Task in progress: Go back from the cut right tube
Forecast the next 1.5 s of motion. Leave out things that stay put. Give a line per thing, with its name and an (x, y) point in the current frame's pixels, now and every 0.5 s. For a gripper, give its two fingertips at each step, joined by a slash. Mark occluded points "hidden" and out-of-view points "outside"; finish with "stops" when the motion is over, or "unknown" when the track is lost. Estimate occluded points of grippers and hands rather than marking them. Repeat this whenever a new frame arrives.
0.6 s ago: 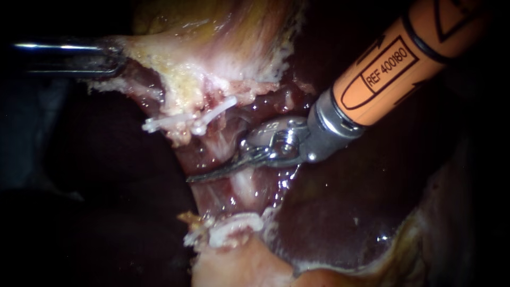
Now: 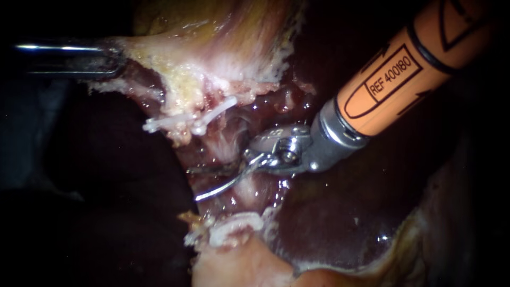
yellowish gallbladder: (206, 57) (206, 57) (206, 57) (216, 59)
left gripper: (125, 54)/(123, 69) (125, 54)/(123, 69) (125, 55)/(123, 69) (140, 57)/(137, 71)
right gripper: (187, 171)/(195, 199) (226, 167)/(216, 212) (296, 145)/(300, 193) (315, 138)/(317, 187)

